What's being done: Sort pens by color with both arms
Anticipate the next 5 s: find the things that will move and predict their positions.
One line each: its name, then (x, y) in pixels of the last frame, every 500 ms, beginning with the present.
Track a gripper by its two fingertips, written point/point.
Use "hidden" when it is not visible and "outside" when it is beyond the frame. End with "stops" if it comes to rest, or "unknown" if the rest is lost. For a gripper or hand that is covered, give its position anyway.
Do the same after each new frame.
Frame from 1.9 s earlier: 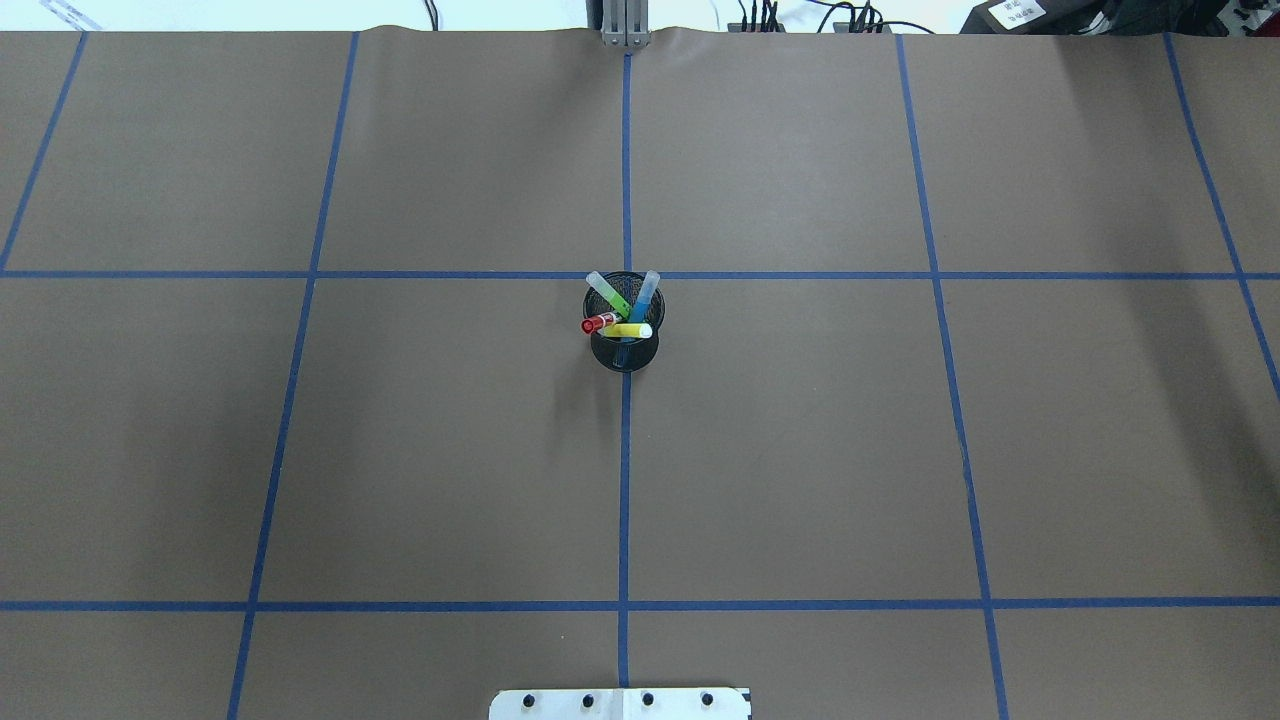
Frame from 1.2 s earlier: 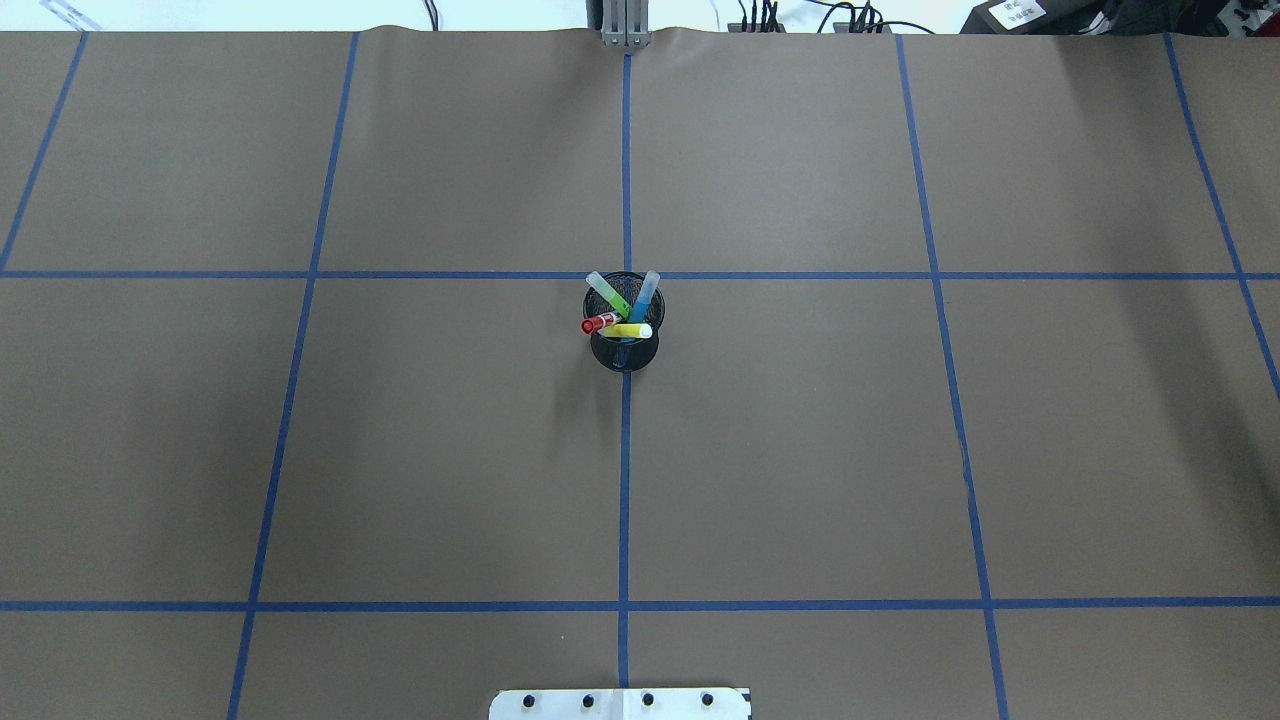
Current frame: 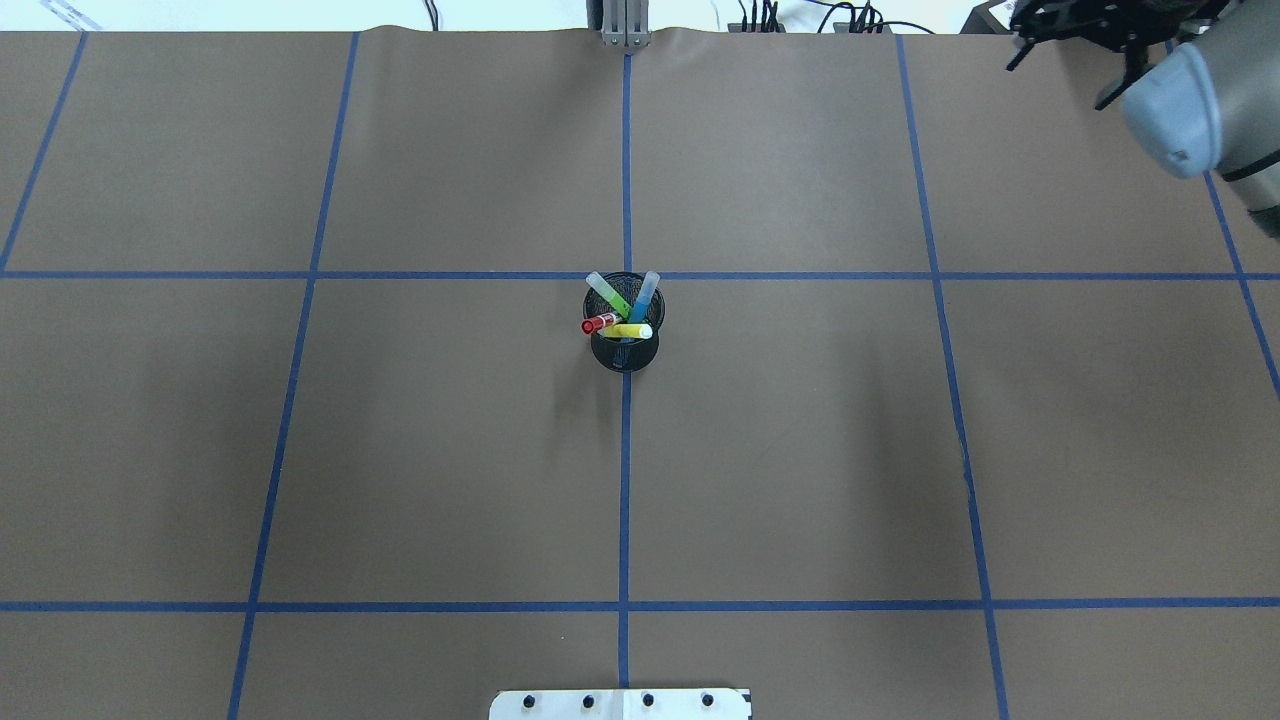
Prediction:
robot's right gripper: (1008, 71)/(1089, 106) (785, 105)/(854, 158) (685, 174)/(747, 230) (657, 224)/(725, 269) (638, 267)/(714, 295) (631, 275)/(698, 292) (626, 269)/(685, 284) (634, 274)/(681, 287) (634, 276)/(676, 287) (622, 276)/(659, 286) (625, 290)/(657, 299)

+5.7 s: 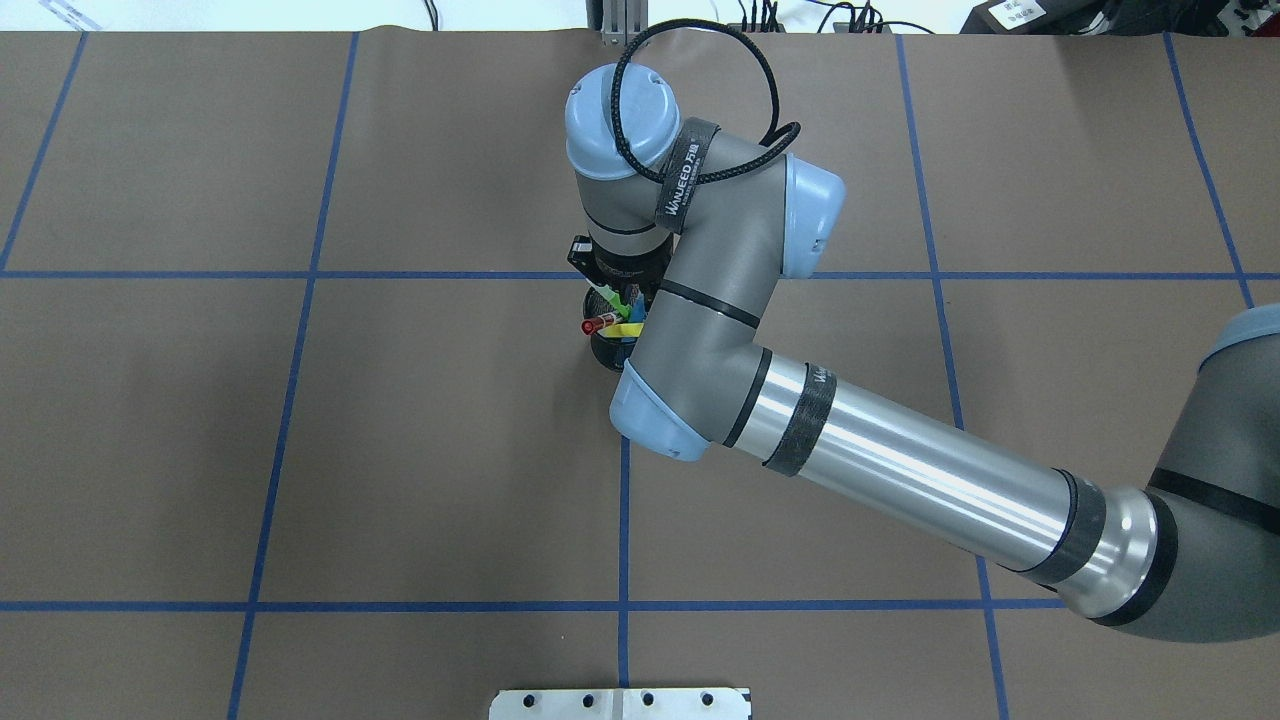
blue pen: (640, 308) (640, 308) (640, 308) (640, 308) (640, 308) (640, 308) (640, 308) (640, 300) (646, 268) (745, 215) (843, 163)
robot's left gripper: outside outside outside outside outside outside outside outside outside (41, 156)/(125, 129) (263, 208)/(340, 168)
robot's right gripper: (627, 298)/(648, 304) (633, 296)/(659, 303) (635, 289)/(658, 295) (643, 279)/(666, 285) (643, 277)/(664, 283) (642, 277)/(660, 282) (643, 277)/(661, 282) (643, 277)/(657, 281) (642, 237)/(656, 241) (663, 175)/(678, 180) (786, 98)/(802, 104)

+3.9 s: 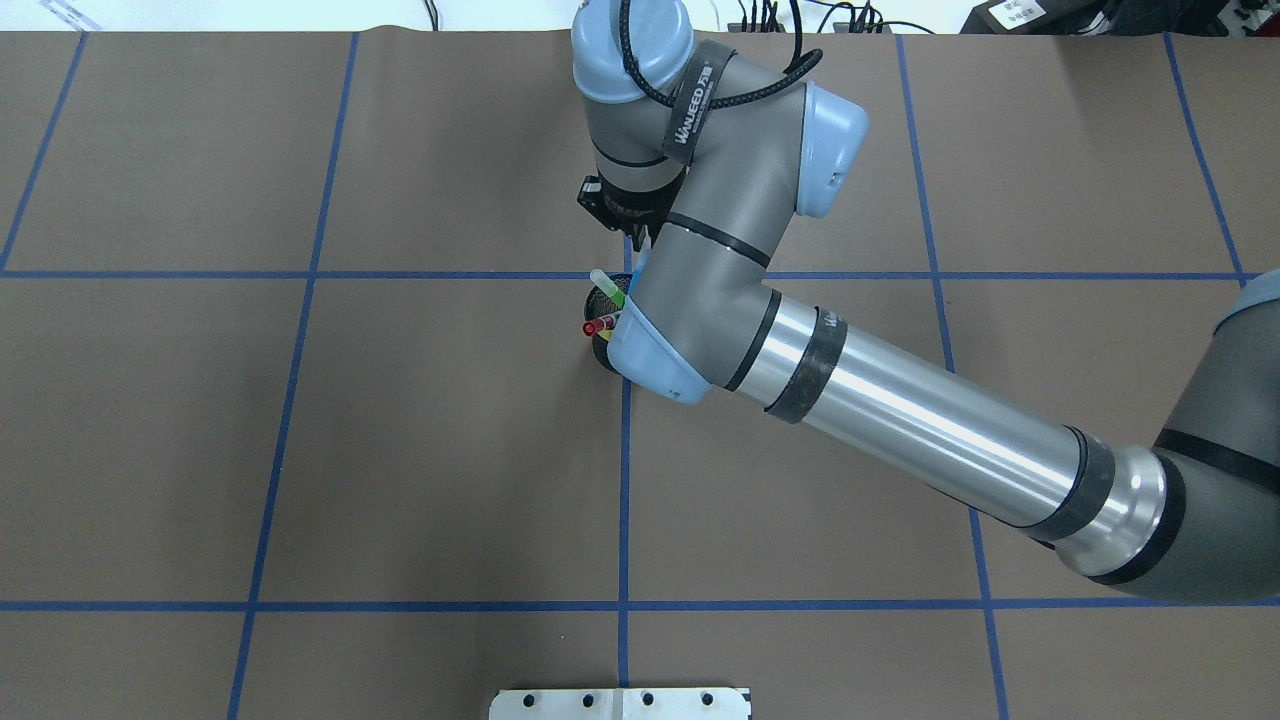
blue pen: (634, 274) (733, 222) (831, 170) (925, 142) (983, 180) (948, 220) (892, 230) (849, 223) (825, 235) (802, 247) (816, 261)
red and white marker: (606, 324) (607, 325) (607, 325) (608, 326) (608, 326) hidden hidden hidden hidden (620, 306) (602, 293)
robot's left gripper: outside (16, 153)/(101, 127) (237, 199)/(316, 160) (423, 276)/(491, 231) (529, 346)/(595, 303) (576, 374)/(631, 337) (582, 355)/(626, 326) (583, 346)/(617, 324) (593, 335)/(605, 327) (597, 327)/(609, 319) (570, 313)/(586, 306)
robot's right gripper: (642, 246)/(655, 250) (658, 180)/(673, 186) (761, 110)/(777, 116) (975, 80)/(992, 84) (994, 119)/(1011, 120) (939, 177)/(954, 176) (888, 190)/(902, 188) (839, 173)/(852, 172) (801, 185)/(814, 185) (792, 204)/(807, 204) (789, 184)/(840, 181)

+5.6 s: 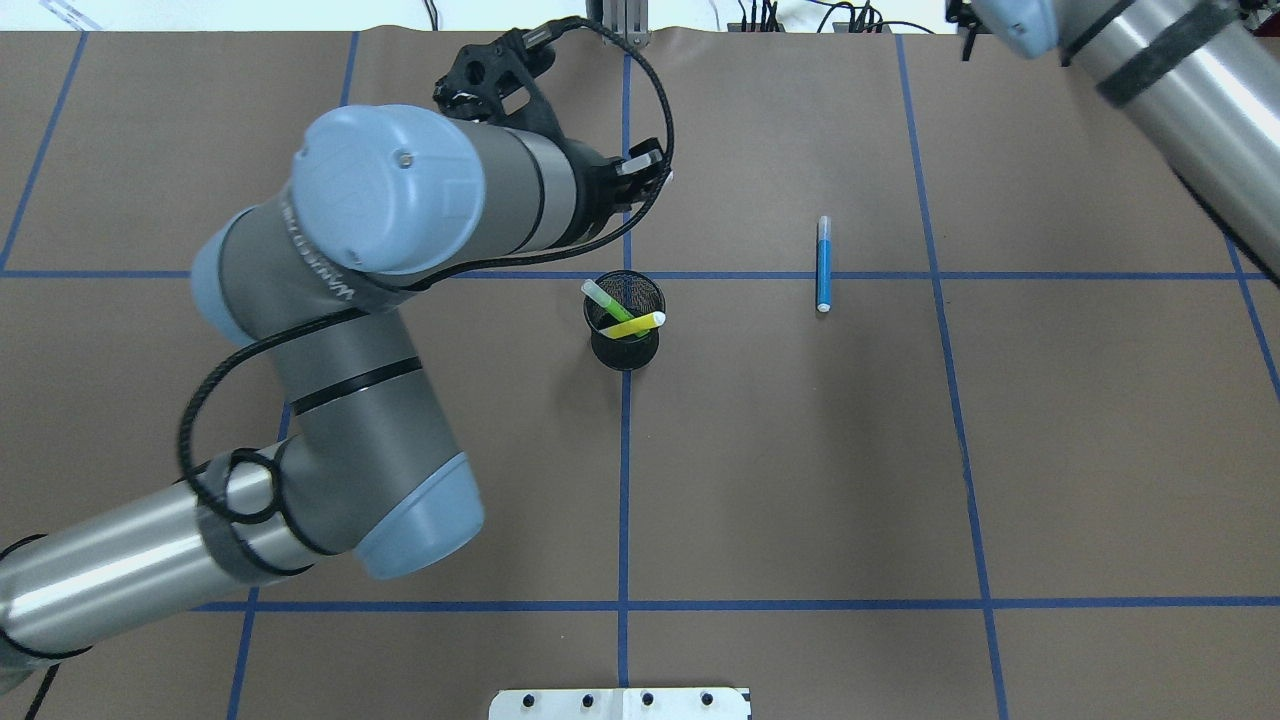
red and white marker: hidden hidden (716, 108) hidden (726, 210) (726, 210) (726, 210) (726, 210) (726, 210) hidden hidden
robot's left gripper: (628, 199)/(644, 191) (714, 111)/(730, 102) (707, 104)/(722, 96) (717, 117)/(747, 102) (682, 120)/(766, 87) (515, 113)/(600, 91) (320, 146)/(406, 134) (105, 176)/(187, 172) outside/(40, 165) outside outside
robot's right gripper: (965, 65)/(1055, 69) (1143, 15)/(1242, 30) (1180, 2)/outside (1189, 17)/outside (1192, 18)/outside (1131, 26)/(1235, 40) (925, 62)/(1014, 98) (782, 125)/(856, 176) (694, 198)/(779, 203) (624, 261)/(706, 238) (599, 285)/(671, 245)

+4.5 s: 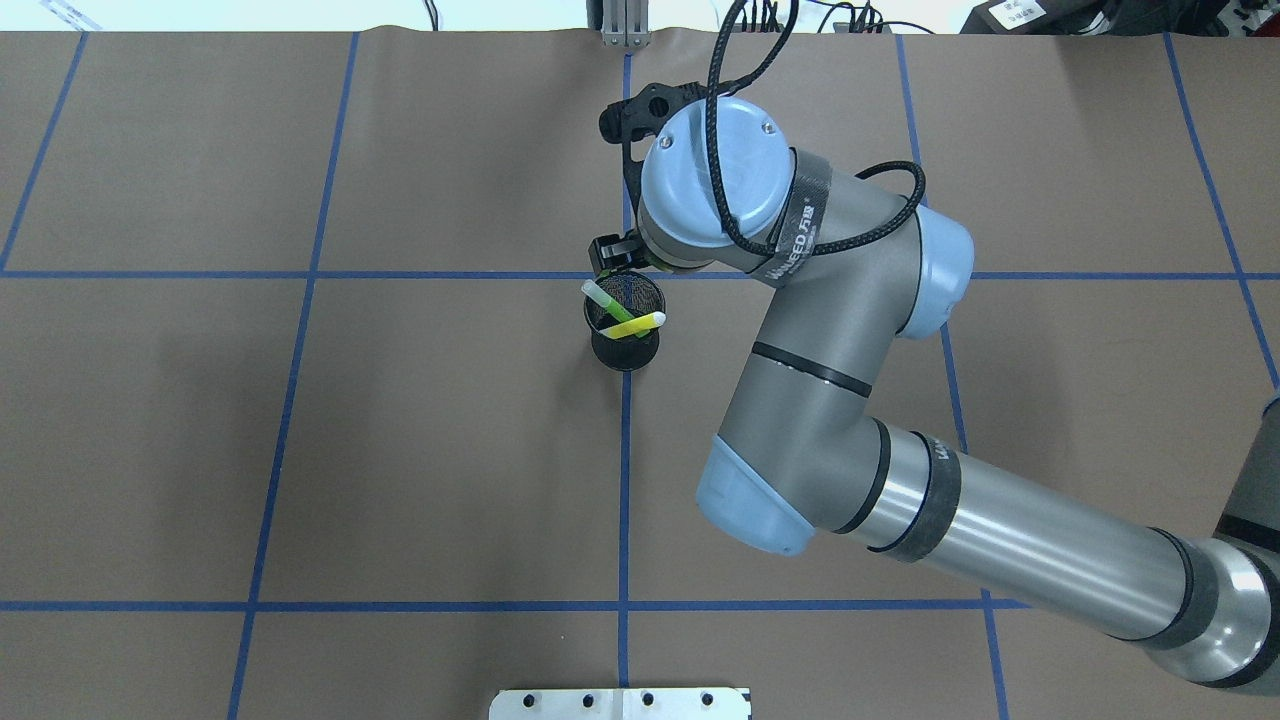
green pen: (616, 308) (616, 308) (616, 308) (616, 308) (616, 308) (620, 308) (621, 307) (620, 306) (622, 305) (624, 303) (626, 283)
robot's right gripper: (626, 260)/(708, 237) (600, 284)/(672, 245) (570, 280)/(633, 241) (576, 282)/(629, 248) (573, 291)/(622, 258) (579, 295)/(624, 264) (582, 283)/(616, 258) (581, 282)/(615, 257) (588, 280)/(617, 258) (596, 273)/(607, 265) (593, 259)/(604, 251)

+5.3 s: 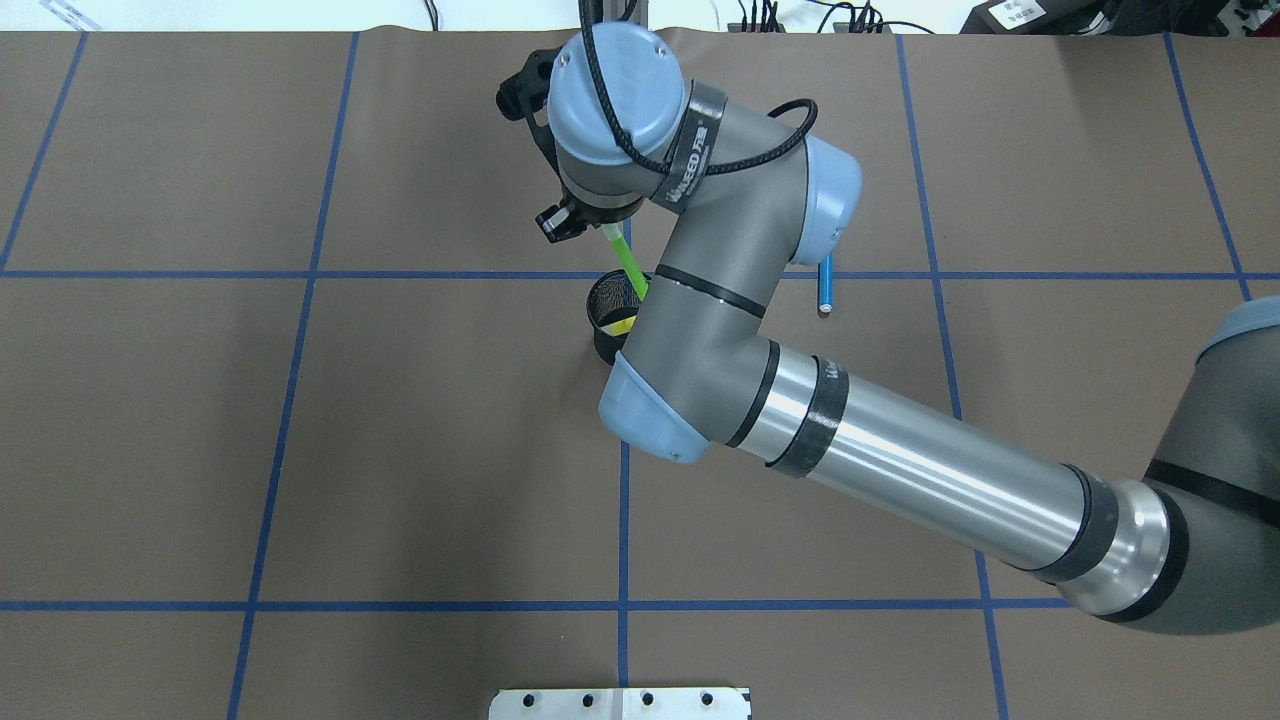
green pen: (628, 262) (645, 150) (756, 74) (777, 93) (748, 96) hidden hidden hidden hidden hidden hidden
yellow pen: (634, 322) (634, 322) (634, 322) (634, 322) (634, 322) hidden hidden hidden hidden hidden (602, 208)
black mesh pen cup: (626, 320) (626, 320) (626, 320) (626, 320) (626, 320) hidden hidden hidden hidden (612, 297) (601, 287)
robot's left gripper: outside (45, 68)/(133, 34) (312, 129)/(396, 80) (518, 204)/(593, 152) (619, 285)/(683, 236) (637, 340)/(693, 298) (646, 331)/(681, 305) (644, 326)/(669, 306) (646, 305)/(659, 296) (610, 288)/(624, 279) (590, 229)/(606, 220)
robot's right gripper: (594, 218)/(606, 210) (612, 96)/(627, 88) (754, 7)/(771, 7) (792, 51)/(806, 55) (749, 42)/(762, 46) (744, 74)/(756, 76) (707, 106)/(720, 108) (684, 129)/(696, 130) (676, 133)/(704, 136) (707, 75)/(770, 88) (831, 54)/(900, 75)

